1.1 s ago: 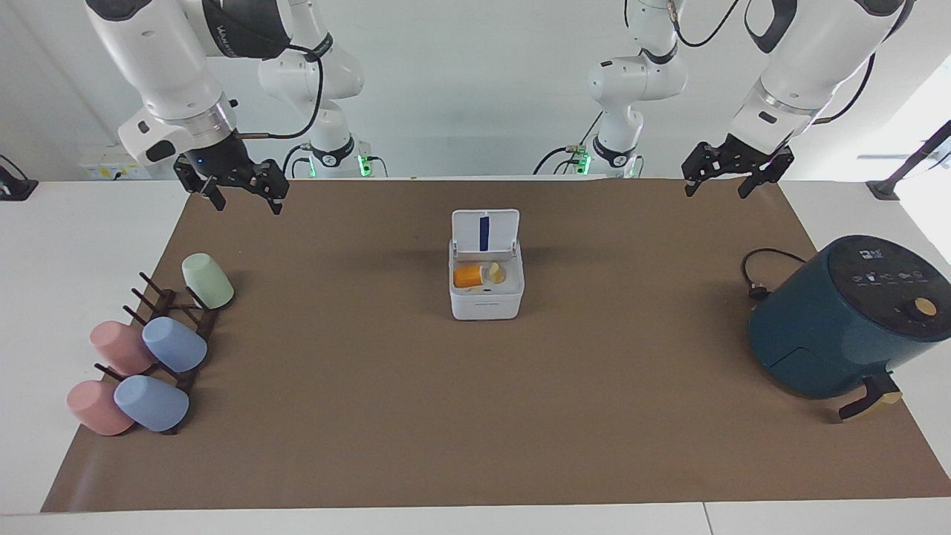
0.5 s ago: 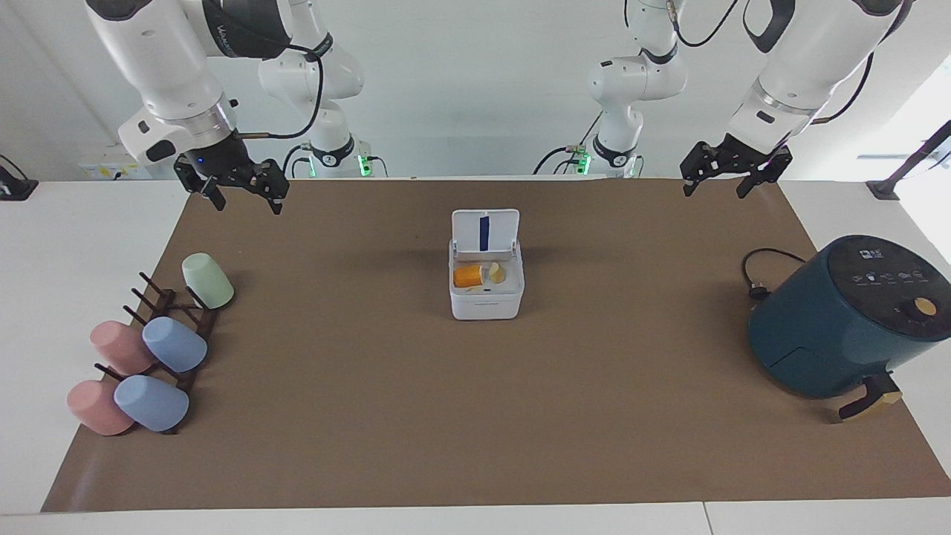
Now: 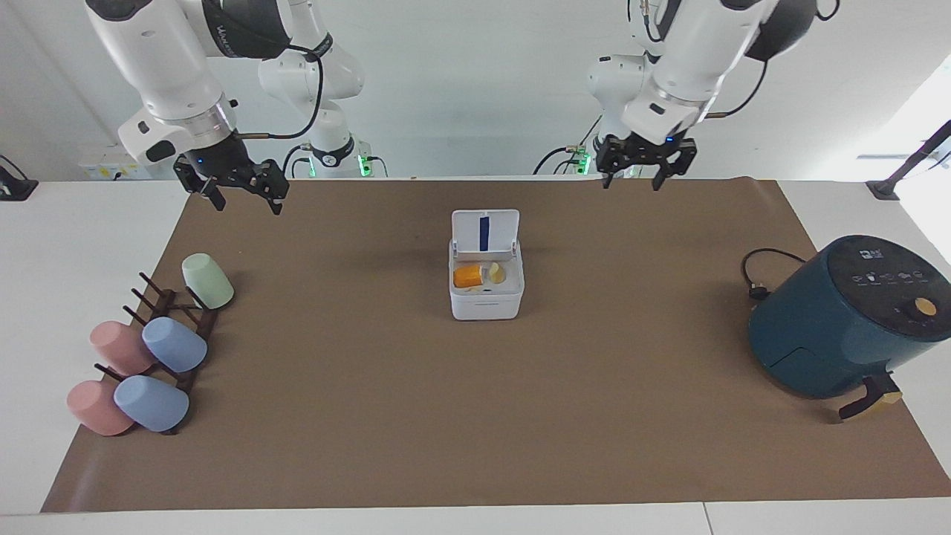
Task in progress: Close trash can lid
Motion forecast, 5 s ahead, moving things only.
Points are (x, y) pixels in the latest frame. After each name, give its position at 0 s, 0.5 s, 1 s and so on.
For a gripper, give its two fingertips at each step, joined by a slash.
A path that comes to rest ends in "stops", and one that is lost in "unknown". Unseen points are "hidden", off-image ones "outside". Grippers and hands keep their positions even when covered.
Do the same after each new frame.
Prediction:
white trash can lid: (484, 230) (484, 230) (484, 230) (486, 238) (486, 252) (486, 263) stops
robot's left gripper: (613, 186)/(659, 188) (518, 172)/(527, 173) (483, 206)/(484, 206) (492, 226)/(493, 226) (496, 258)/(496, 258) (499, 278)/(499, 278) (495, 280)/(496, 280) (495, 281)/(495, 281) (495, 281)/(495, 281) (510, 278)/(510, 277) (574, 262)/(581, 262)

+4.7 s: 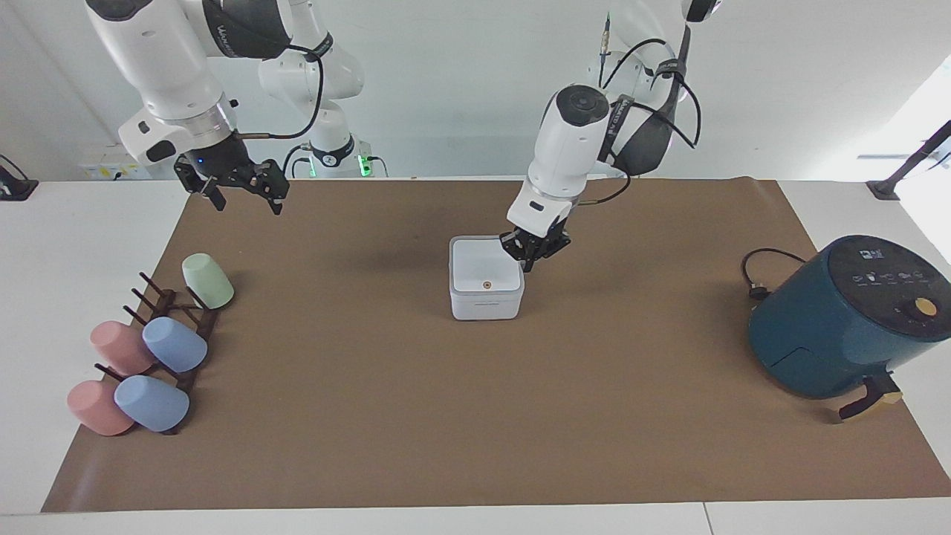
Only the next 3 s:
robot's left gripper: (524, 271)/(525, 271) (612, 252)/(635, 250) (684, 210)/(732, 210) (707, 176)/(755, 177) stops

